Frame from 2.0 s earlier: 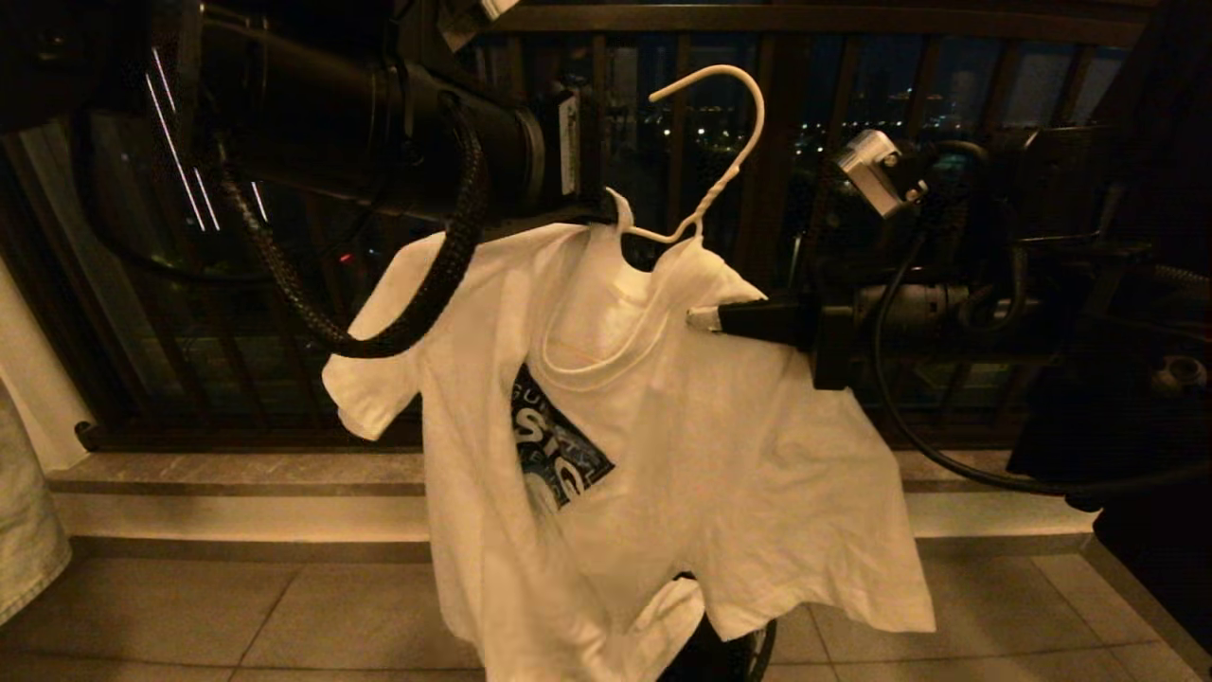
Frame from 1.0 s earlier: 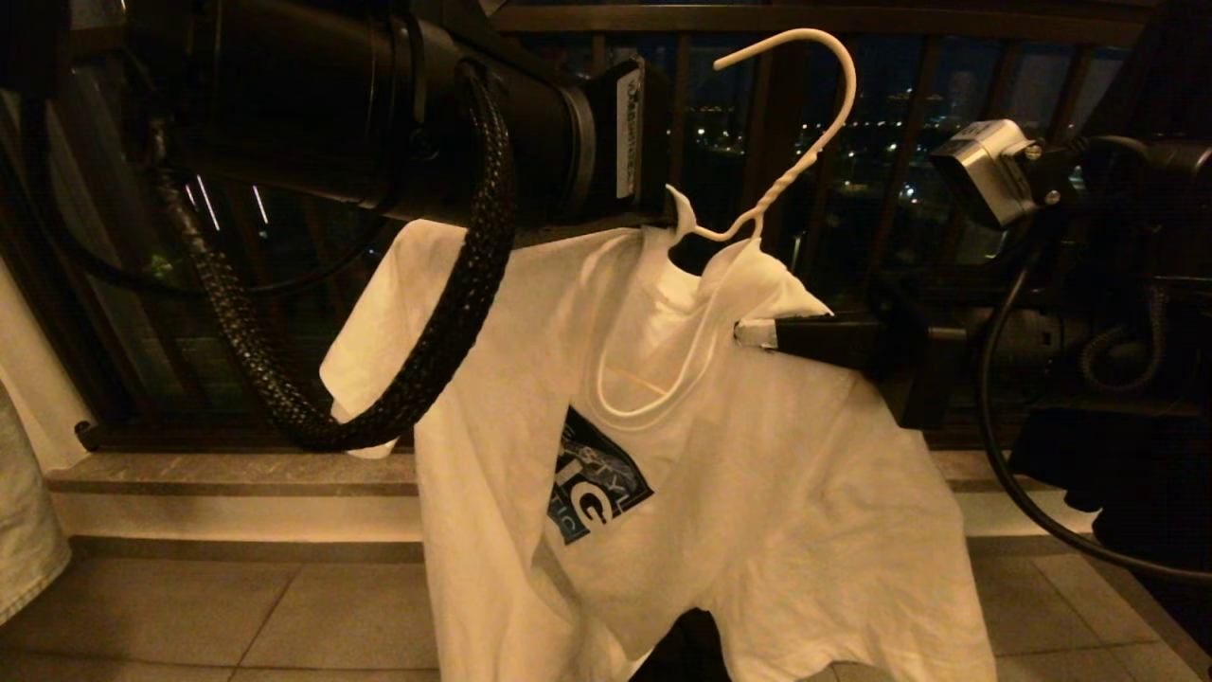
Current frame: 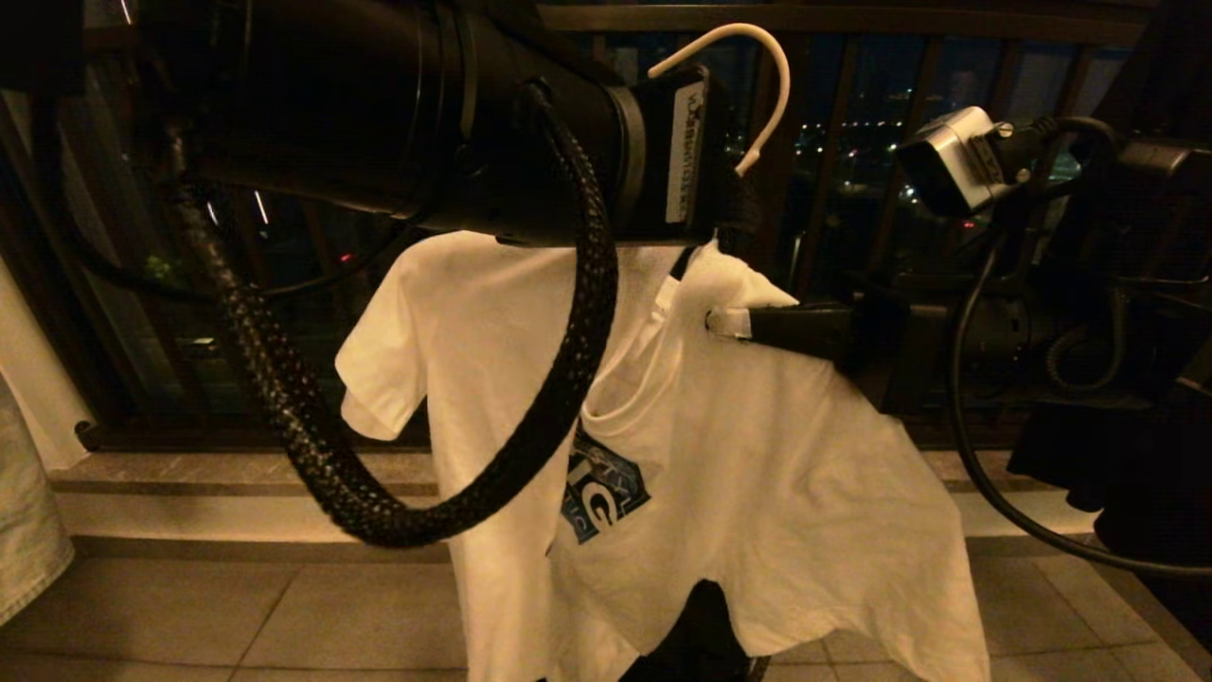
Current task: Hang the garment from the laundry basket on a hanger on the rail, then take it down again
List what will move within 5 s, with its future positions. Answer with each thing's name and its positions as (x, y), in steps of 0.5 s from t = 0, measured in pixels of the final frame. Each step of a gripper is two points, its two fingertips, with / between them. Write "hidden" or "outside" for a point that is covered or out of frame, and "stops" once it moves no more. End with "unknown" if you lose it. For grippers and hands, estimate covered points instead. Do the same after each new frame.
white printed T-shirt: (663, 470) (667, 470) (668, 470) (671, 466) (672, 455) (676, 445) (683, 436) (688, 438) (690, 439) (696, 436) (703, 438)
white wire hanger: (678, 260) (678, 256) (678, 254) (680, 252) (686, 246) (687, 240) (690, 237) (695, 241) stops
robot's left gripper: (680, 216)/(774, 210) (660, 242)/(812, 244) (624, 245)/(761, 249) (629, 230)/(635, 230) (512, 290)/(518, 289) (425, 255)/(429, 253) (423, 282)/(427, 281) stops
robot's right gripper: (711, 320)/(710, 318) (713, 315)/(713, 313) (715, 312)/(715, 310) (716, 313)/(715, 311) (726, 304)/(726, 302) (728, 282)/(728, 280) (726, 283)/(727, 281) (732, 284)/(733, 283) stops

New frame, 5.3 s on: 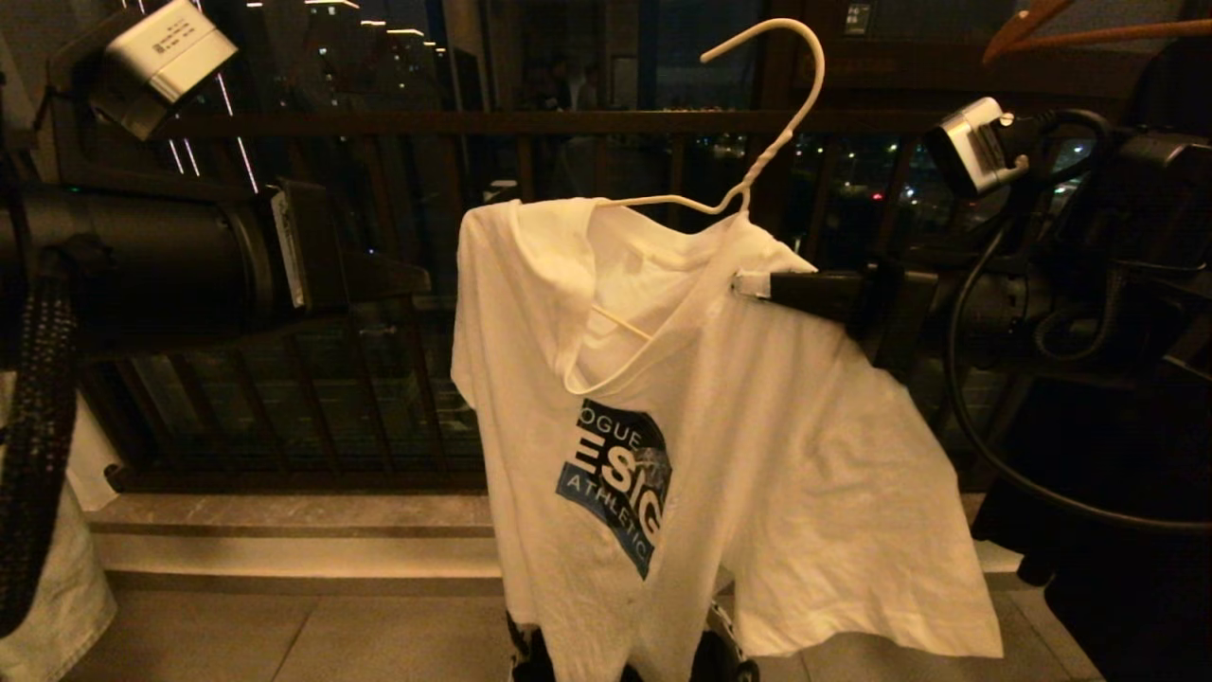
white printed T-shirt: (705, 443) (727, 454) (750, 464) (776, 466) (790, 466) (800, 466) (803, 470) (777, 491) (729, 466) (686, 454) (647, 444)
white wire hanger: (701, 239) (727, 244) (754, 250) (816, 258) (856, 261) (864, 263) (867, 269) (829, 292) (765, 243) (698, 230) (639, 221)
robot's left gripper: (420, 274)/(424, 272) (418, 272)/(422, 271) (407, 261)/(410, 260) (382, 269)/(386, 268) (327, 259)/(330, 257) (320, 256)/(323, 254) (318, 252)/(321, 250) (317, 251)/(320, 249) (298, 240)/(301, 238) (274, 229)/(276, 227) (259, 223)/(261, 220)
robot's right gripper: (739, 282)/(740, 280) (749, 292)/(749, 290) (805, 305)/(804, 302) (900, 321)/(897, 318) (929, 323)/(925, 319) (935, 320)/(931, 316) (938, 328)/(933, 324) (906, 364)/(901, 359) (839, 306)/(837, 303) (742, 268)/(743, 266) (682, 270)/(684, 268)

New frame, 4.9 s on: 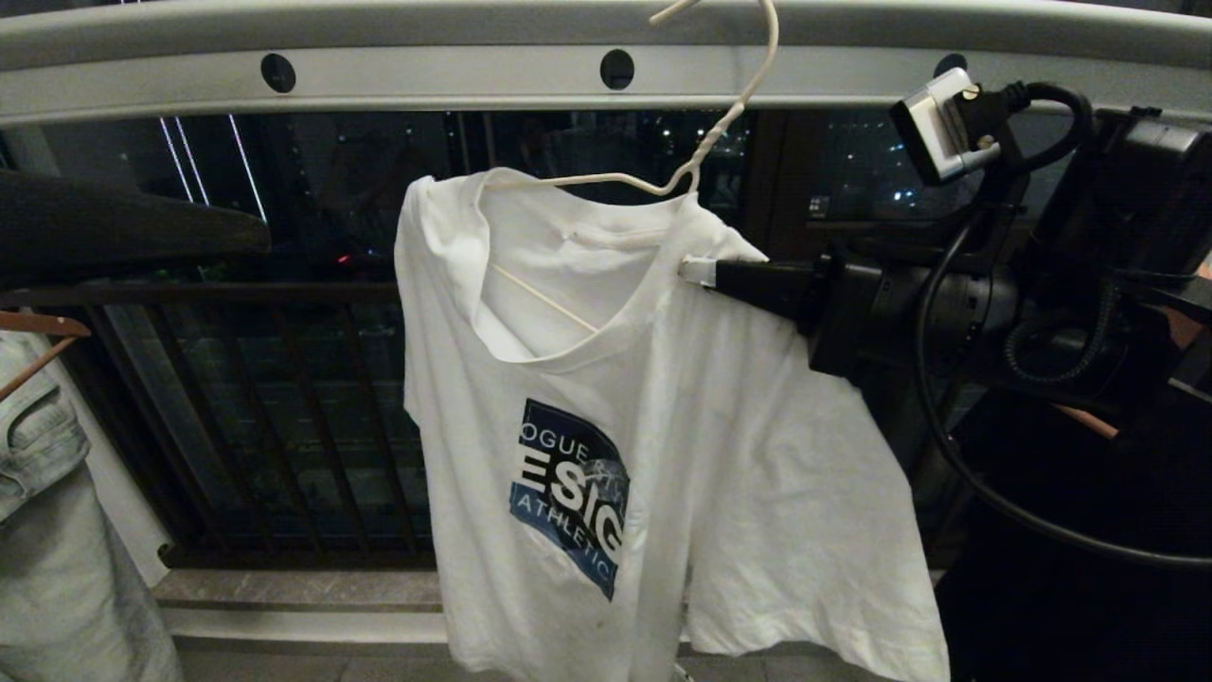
white printed T-shirt: (648, 443) (640, 447) (631, 451) (634, 447) (638, 443) (641, 460) (643, 477) (641, 481) (688, 487) (707, 486) (710, 483)
white wire hanger: (640, 220) (630, 230) (621, 239) (623, 240) (625, 241) (620, 255) (615, 269) (605, 279) (631, 286) (649, 287) (662, 287)
robot's left gripper: (261, 223)/(263, 221) (249, 220)/(252, 217) (243, 215)/(245, 213) (214, 190)/(216, 187) (191, 178)/(192, 174) (177, 171)/(178, 167) (176, 172)/(177, 168) (180, 173)/(180, 169) (225, 195)/(226, 191) (238, 197)/(240, 194) (216, 170)/(218, 166)
robot's right gripper: (686, 269)/(688, 267) (666, 270)/(669, 269) (649, 281)/(652, 280) (640, 274)/(644, 273) (636, 278)/(640, 276) (630, 290)/(634, 289) (626, 298)/(638, 294) (607, 308)/(658, 289) (633, 277)/(700, 256) (716, 227)/(777, 209) (835, 263)/(836, 262)

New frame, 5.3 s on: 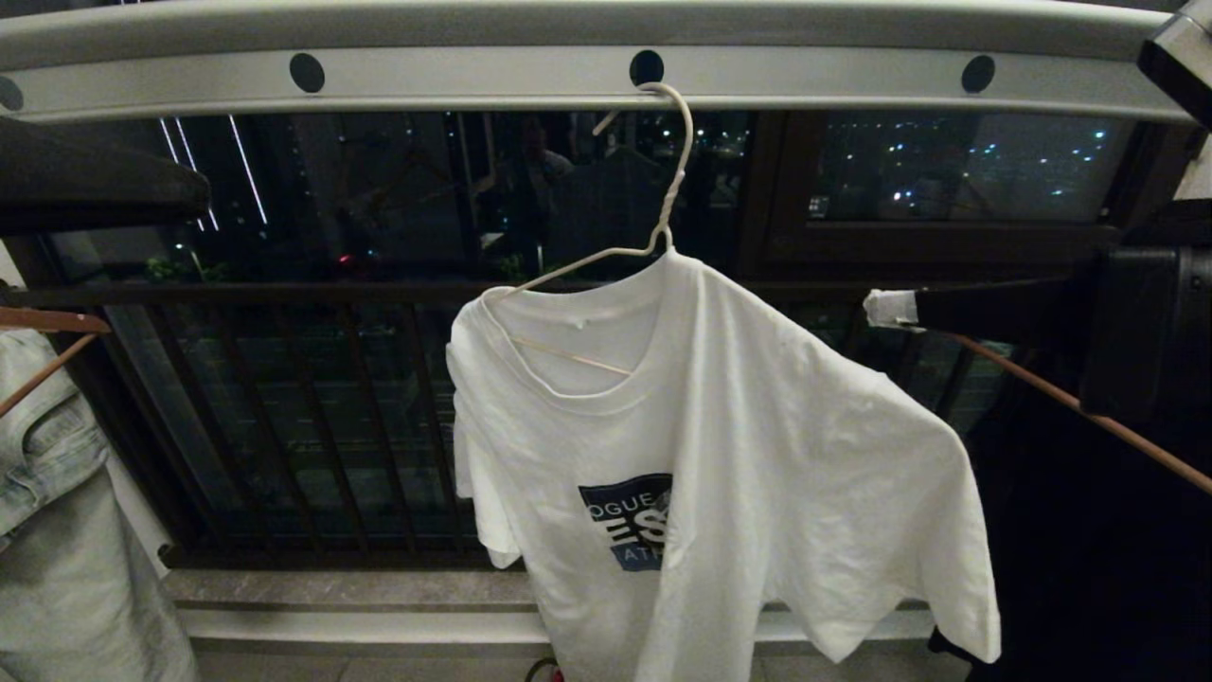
white printed T-shirt: (712, 481) (737, 488) (668, 481) (658, 482) (699, 489) (711, 489) (720, 491) (714, 496) (688, 498) (671, 502) (680, 506)
white wire hanger: (670, 286) (668, 288) (628, 284) (616, 281) (645, 288) (663, 288) (675, 287) (683, 288) (676, 290) (664, 292) (656, 292)
robot's left gripper: (205, 180)/(206, 175) (280, 205)/(283, 201) (288, 211)/(291, 207) (277, 205)/(280, 201) (248, 190)/(251, 186) (243, 188)/(245, 183) (243, 189)/(245, 184) (227, 181)/(229, 176) (201, 168)/(202, 163) (193, 164)/(194, 159) (187, 161)/(188, 156)
robot's right gripper: (875, 312)/(876, 311) (981, 400)/(982, 399) (975, 474)/(993, 451) (866, 516)/(914, 461) (840, 549)/(879, 507) (869, 537)/(871, 535) (886, 568)/(888, 566) (901, 608)/(903, 605) (912, 627)/(914, 625) (924, 642)/(926, 640) (927, 661)/(929, 658)

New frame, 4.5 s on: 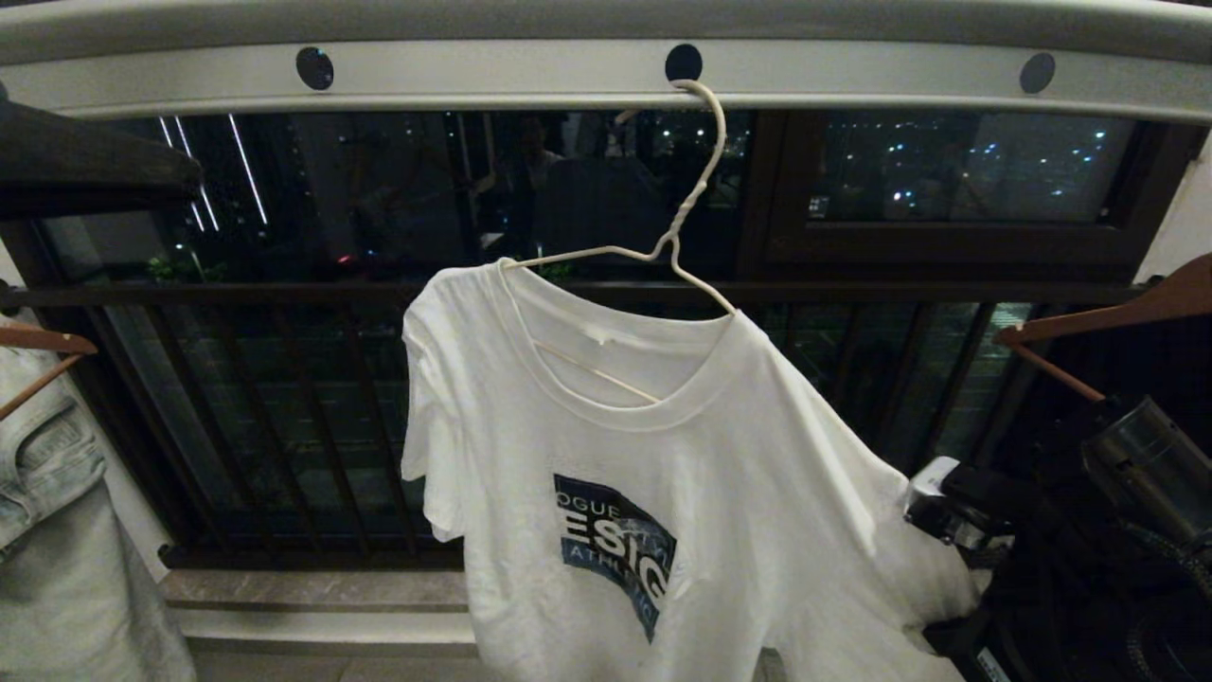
white printed T-shirt: (670, 502) (678, 506) (696, 506) (707, 506) (695, 506) (681, 506) (688, 506) (705, 509) (702, 509) (696, 507) (692, 506)
white wire hanger: (665, 292) (656, 292) (659, 287) (658, 284) (648, 286) (639, 287) (645, 288) (658, 290) (657, 290) (652, 290) (642, 290)
robot's left gripper: (194, 165)/(195, 159) (187, 161)/(188, 156) (186, 161)/(188, 155) (172, 147)/(173, 142) (162, 145)/(163, 139) (126, 156)/(126, 150) outside outside outside outside outside
robot's right gripper: (923, 639)/(924, 637) (926, 660)/(928, 657) (924, 649)/(928, 644) (896, 613)/(941, 560) (917, 541)/(982, 473) (1010, 448)/(1036, 416) outside outside stops

